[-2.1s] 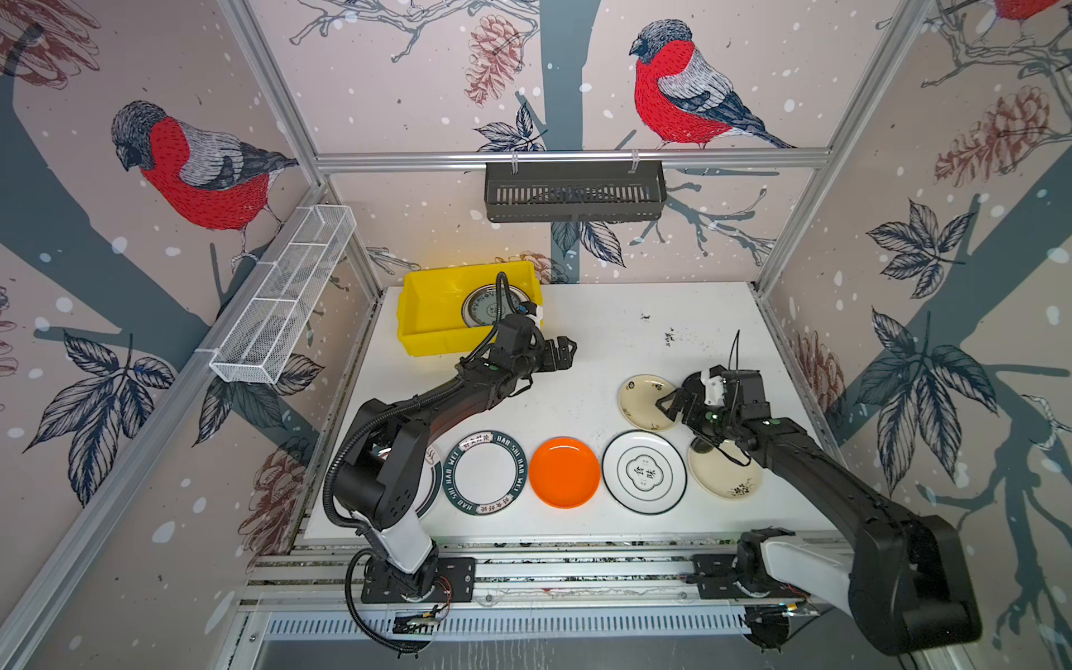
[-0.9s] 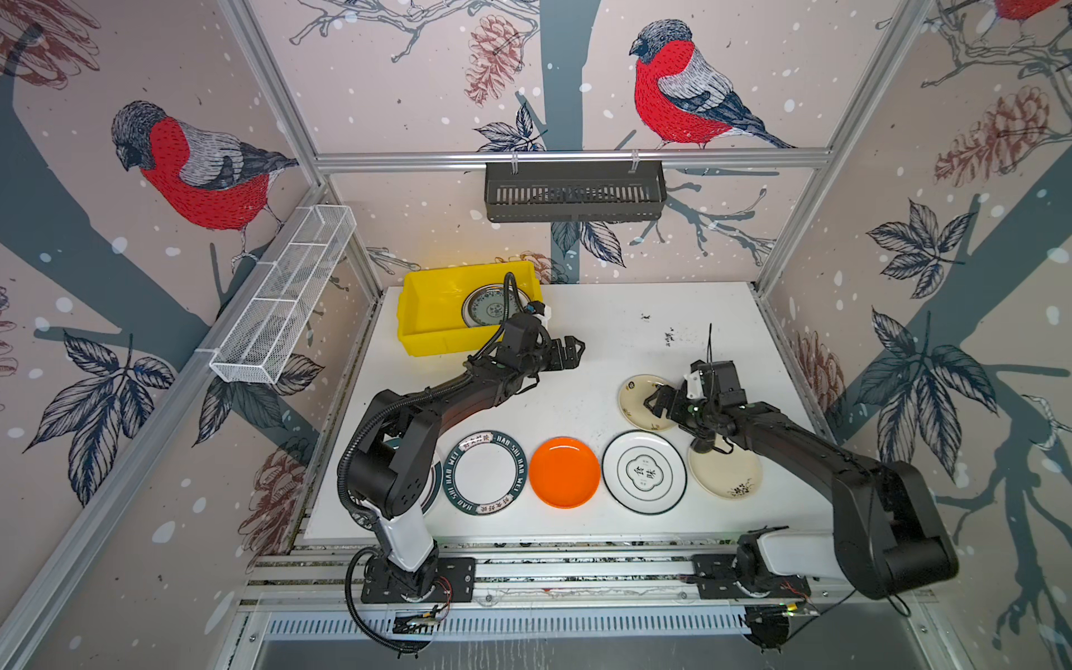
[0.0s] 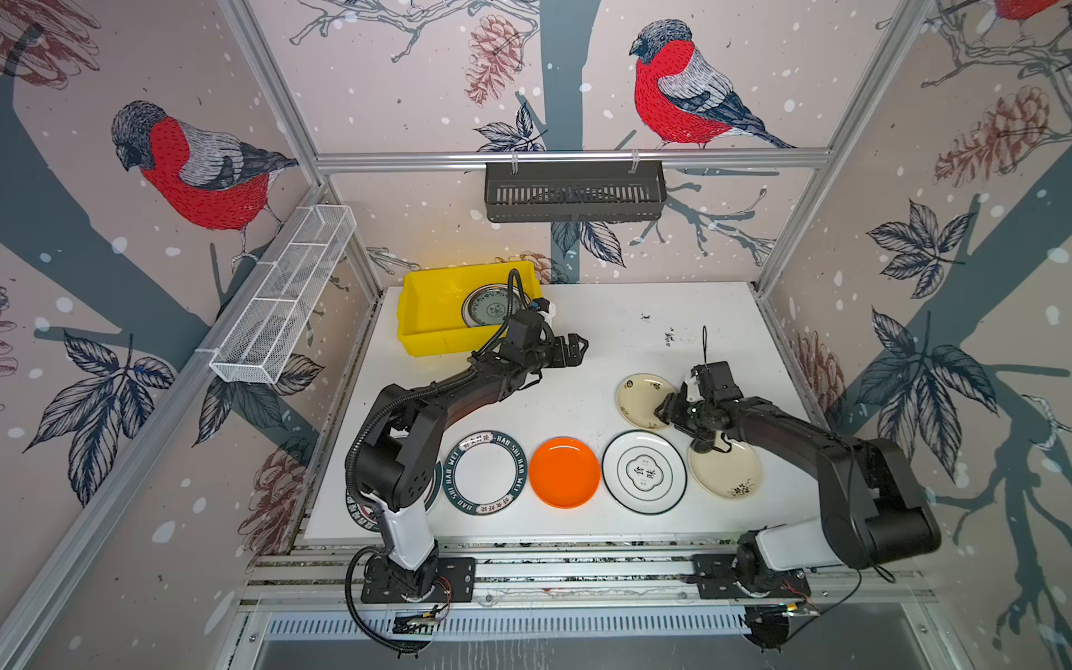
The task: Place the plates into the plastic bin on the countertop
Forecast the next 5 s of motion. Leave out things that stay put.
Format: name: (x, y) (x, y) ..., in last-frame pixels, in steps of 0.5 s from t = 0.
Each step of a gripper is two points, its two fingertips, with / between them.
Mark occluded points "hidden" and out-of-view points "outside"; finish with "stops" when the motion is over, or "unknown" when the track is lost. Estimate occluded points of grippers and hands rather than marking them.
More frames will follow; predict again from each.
robot's left gripper: (556, 345)/(587, 344) (550, 341)/(582, 340) (534, 338)/(567, 335) (503, 327)/(539, 324) (486, 309)/(523, 312) (513, 324)/(542, 328) (522, 327)/(546, 332) (514, 319)/(536, 327) (524, 318)/(539, 326) (530, 316)/(542, 323) (550, 332)/(561, 340)
robot's right gripper: (657, 409)/(675, 419) (656, 406)/(668, 413) (653, 397)/(658, 401) (654, 396)/(655, 397) (659, 390)/(660, 391) (666, 387)/(667, 388) (672, 389)/(673, 389) stops

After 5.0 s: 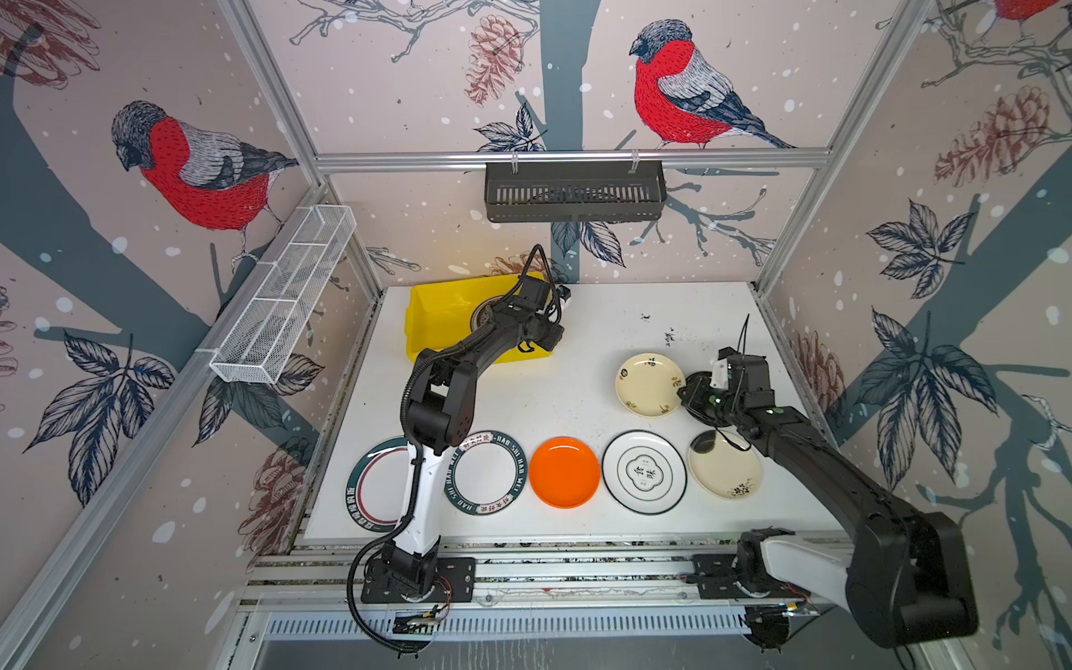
cream floral plate: (650, 384) (650, 382) (647, 371) (646, 367) (645, 365) (645, 363) (646, 362) (639, 347) (571, 322) (511, 305) (506, 318)
robot's left gripper: (548, 330)/(560, 338) (557, 322)/(582, 334) (597, 336)/(612, 337) (618, 344)/(626, 344) (622, 344)/(628, 343) (627, 345)/(629, 344) (627, 346)/(628, 345) (621, 330)/(622, 330) (522, 306)/(523, 305) (487, 300)/(488, 299) (483, 314)/(484, 314)
robot's right gripper: (680, 389)/(681, 390) (680, 387)/(681, 388) (677, 379)/(678, 379) (676, 377)/(676, 378) (675, 373)/(676, 373) (675, 374)/(675, 374) (674, 372)/(676, 373) (666, 365)/(686, 376) (678, 367)/(703, 379) (693, 366)/(722, 383) (694, 367)/(723, 383)

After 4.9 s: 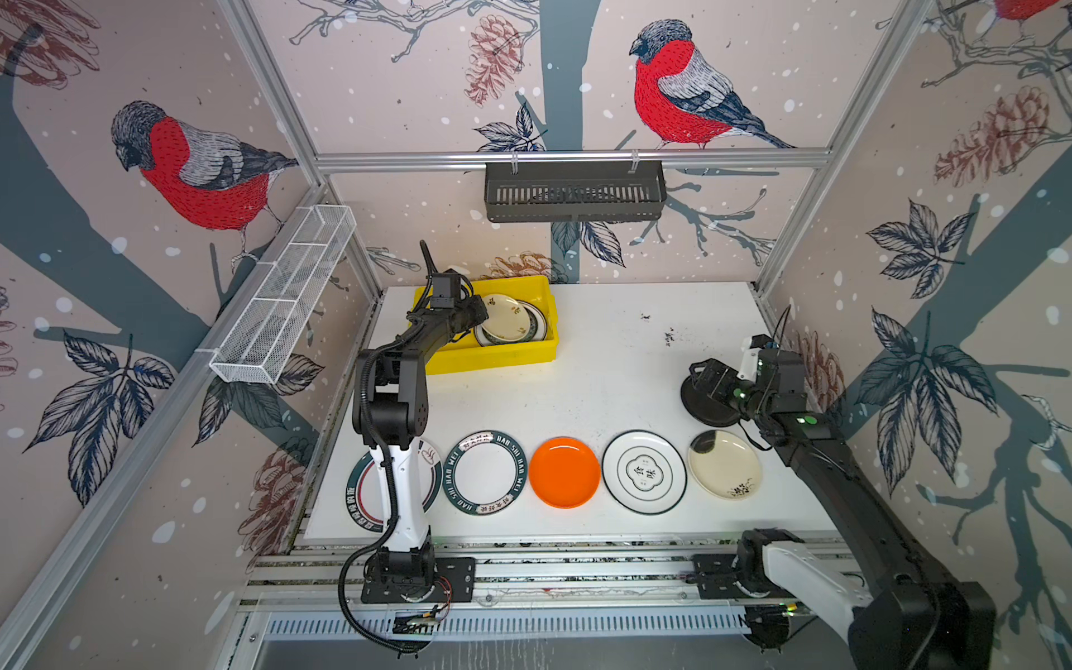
black plate: (710, 399) (710, 399) (710, 399) (710, 399) (710, 399) (710, 399) (710, 398) (709, 397) (691, 390) (666, 382) (638, 376)
robot's left gripper: (482, 310)/(484, 310) (475, 319)/(503, 311) (471, 312)/(505, 303) (495, 303)/(531, 300) (521, 321)/(556, 319) (541, 325)/(574, 324) (542, 323)/(575, 322) (542, 325)/(576, 324) (541, 330)/(574, 330) (549, 349)/(583, 350) (573, 360)/(604, 359)
robot's right gripper: (693, 366)/(722, 382) (698, 373)/(727, 390) (704, 386)/(734, 405) (726, 391)/(754, 415) (732, 393)/(758, 418) (734, 392)/(758, 416) (727, 393)/(749, 415) (723, 389)/(747, 410) (704, 381)/(727, 396) (673, 374)/(696, 384) (644, 371)/(663, 379)

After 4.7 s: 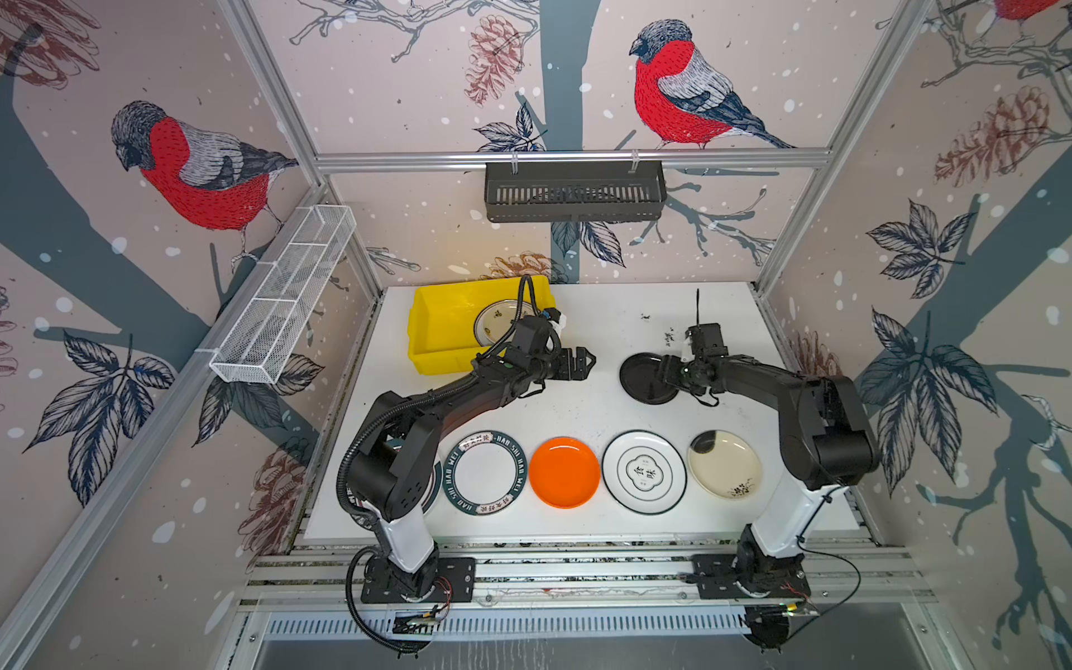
black plate: (648, 377) (629, 375) (618, 374) (618, 374) (618, 374) (618, 374) (618, 374) (618, 374) (614, 366) (609, 359) (588, 340)
robot's left gripper: (562, 358)/(595, 360) (582, 363)/(607, 361) (586, 368)/(607, 364) (588, 369)/(604, 365) (585, 370)/(598, 367) (583, 372)/(594, 369) (587, 371)/(595, 370) (591, 372)/(597, 371) (595, 368)/(596, 368) (592, 363)/(594, 363) (570, 330)/(571, 329)
robot's right gripper: (657, 370)/(679, 378) (633, 370)/(652, 377) (630, 373)/(649, 380) (634, 382)/(654, 389) (644, 383)/(666, 388) (662, 389)/(686, 395) (668, 392)/(692, 399) stops

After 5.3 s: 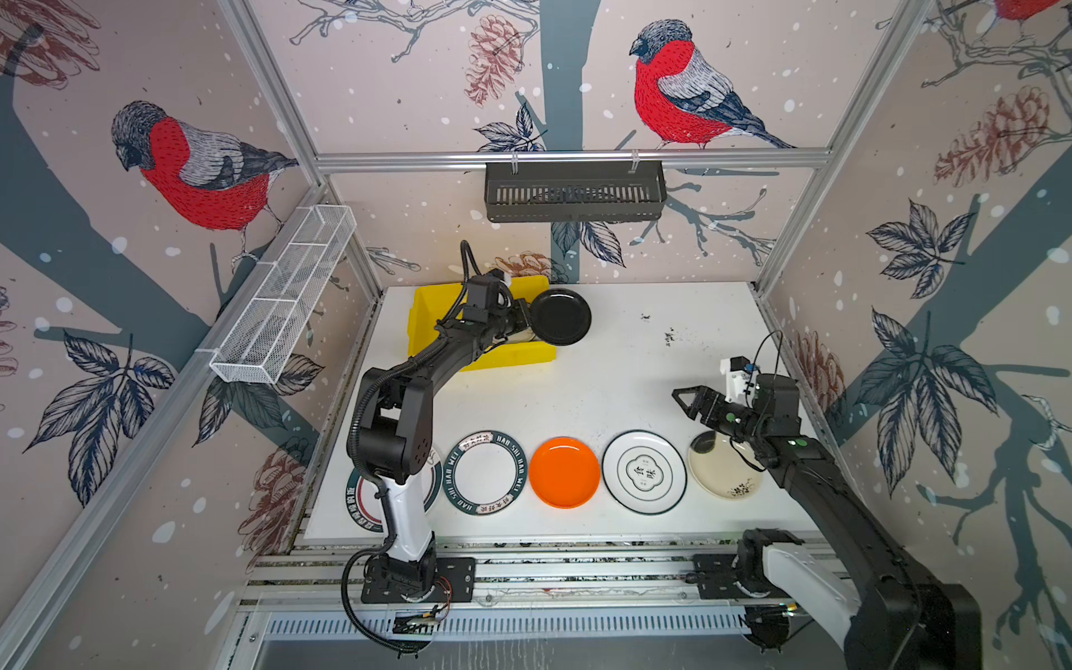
black plate: (559, 317) (511, 308) (506, 315) stops
cream plate with dark patch: (725, 464) (725, 464) (725, 464) (725, 464) (725, 464) (721, 459) (716, 453) (706, 437) (698, 427) (696, 426) (688, 420)
robot's left gripper: (533, 313)/(534, 312) (486, 309)/(487, 308) (480, 316)/(483, 314) (465, 316)/(498, 305) (490, 334)/(525, 328) (499, 335)/(533, 330) (501, 337)/(535, 332) (501, 334)/(536, 330) (504, 339)/(540, 336) (553, 343)/(590, 349) (603, 365)/(636, 374)
robot's right gripper: (676, 392)/(695, 401) (676, 393)/(694, 402) (681, 393)/(701, 403) (701, 405)/(725, 422) (681, 427)/(707, 446) (671, 425)/(696, 447) (667, 411)/(690, 433) (661, 388)/(683, 409) (659, 377)/(684, 395) (718, 414)/(747, 440) (700, 424)/(724, 450)

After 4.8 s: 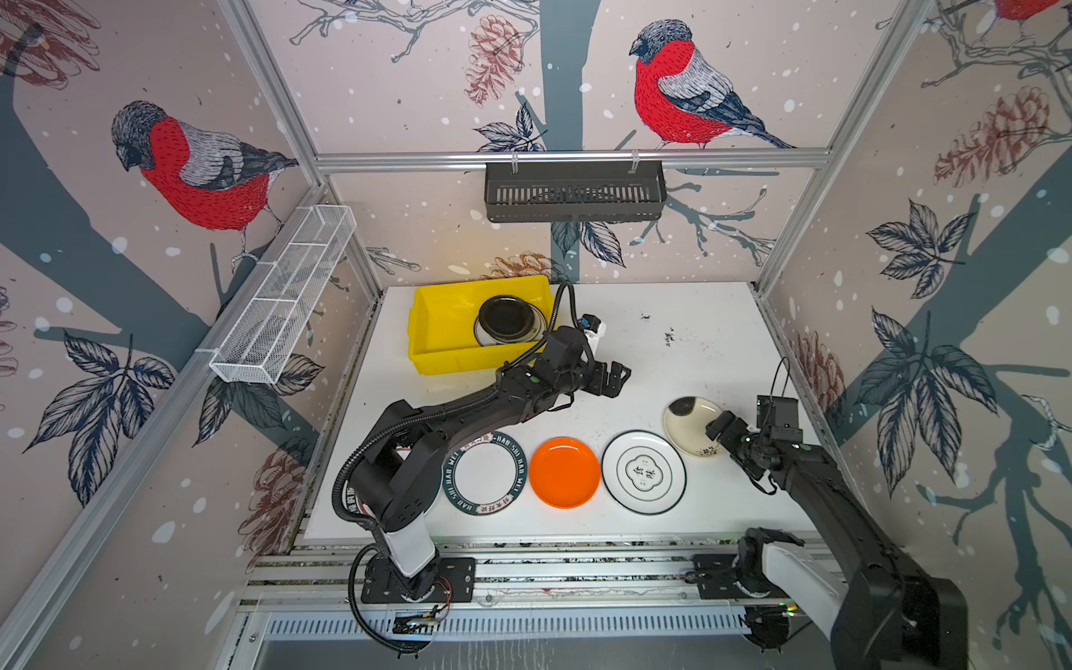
cream plate with dark patch: (695, 425) (678, 412) (660, 398) (650, 390) (650, 390) (650, 391) (650, 391) (652, 393) (652, 391) (638, 371) (625, 348)
robot's left gripper: (594, 361)/(628, 371) (611, 374)/(643, 382) (608, 380)/(633, 379) (607, 382)/(624, 379) (613, 385)/(623, 382) (615, 389)/(624, 386) (619, 390)/(629, 388) (625, 388)/(629, 388) (629, 386)/(630, 386) (613, 362)/(614, 362) (567, 320)/(568, 320)
robot's right gripper: (710, 423)/(736, 449) (695, 417)/(718, 441) (679, 394)/(701, 414) (659, 379)/(680, 395) (665, 375)/(687, 390) (678, 379)/(702, 394) (684, 386)/(709, 402) (688, 394)/(716, 411) (692, 395)/(720, 413) (688, 398)/(715, 415) (685, 395)/(711, 412)

